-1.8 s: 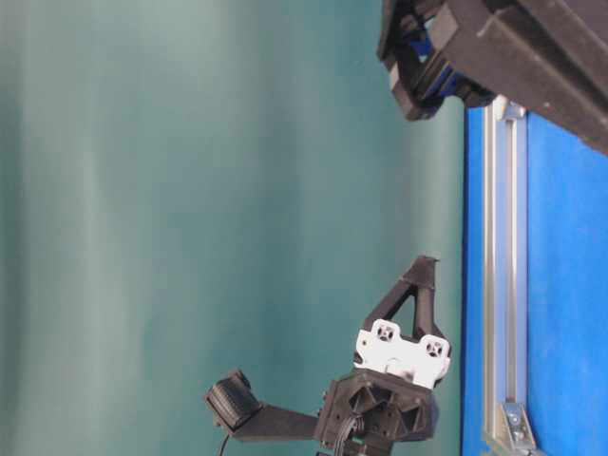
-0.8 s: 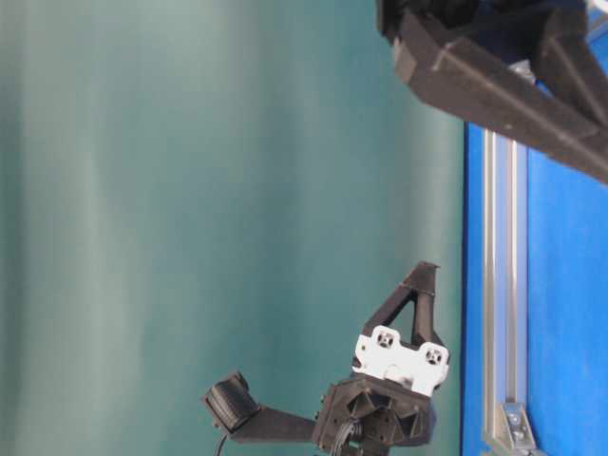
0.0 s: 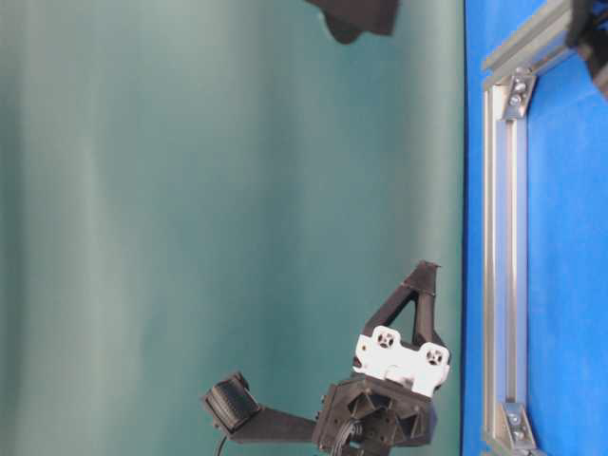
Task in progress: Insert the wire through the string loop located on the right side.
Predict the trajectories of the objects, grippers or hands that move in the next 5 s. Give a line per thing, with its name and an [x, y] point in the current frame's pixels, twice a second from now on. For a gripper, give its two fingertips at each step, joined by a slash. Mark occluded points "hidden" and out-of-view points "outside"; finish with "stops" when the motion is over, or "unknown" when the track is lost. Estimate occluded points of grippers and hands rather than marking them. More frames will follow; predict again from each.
left gripper: [435, 265]/[430, 263] [437, 265]/[432, 263] [439, 266]/[434, 264] [442, 267]/[437, 265] [443, 267]/[438, 265] [444, 268]/[440, 266] [445, 269]/[441, 267] [446, 270]/[442, 268] [447, 269]/[443, 267] stops

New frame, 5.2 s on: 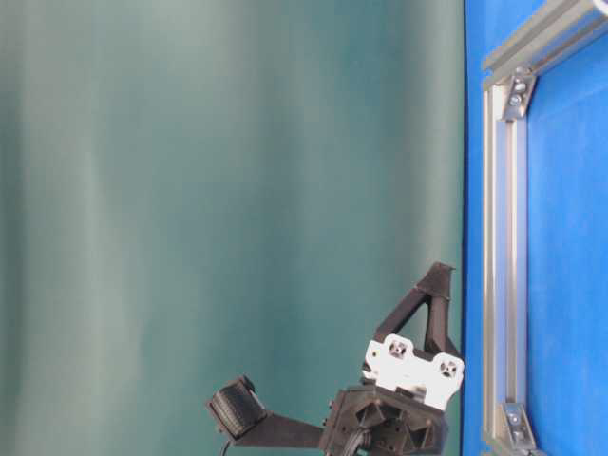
left gripper: [451, 267]/[447, 265] [453, 266]/[448, 264] [453, 265]/[448, 263] [453, 265]/[448, 263] [454, 265]/[449, 263] [454, 265]/[449, 263] [455, 264]/[450, 262] [455, 264]/[450, 262] [453, 265]/[448, 264] [461, 264]/[455, 261] [512, 265]/[503, 262]

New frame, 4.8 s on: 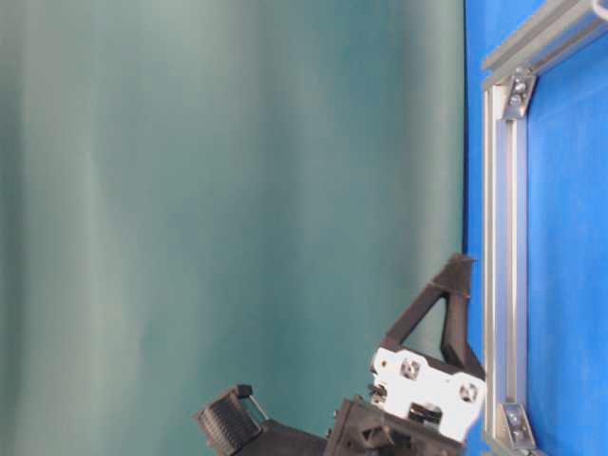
left gripper: [471, 258]/[465, 256] [566, 275]/[555, 270] [598, 242]/[584, 236] [565, 129]/[553, 123] [560, 64]/[551, 58] [582, 49]/[577, 44] [604, 33]/[603, 29] [606, 52]/[606, 48] [606, 57]/[606, 52] [606, 57]/[606, 59] [606, 57]/[606, 70]

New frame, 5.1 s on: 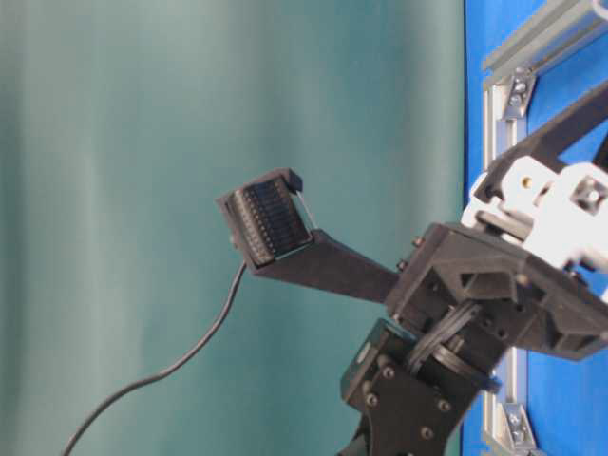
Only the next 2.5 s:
left gripper: [606, 57]/[606, 72] [606, 58]/[606, 73] [606, 60]/[606, 74] [606, 88]/[606, 92] [606, 263]/[606, 261] outside

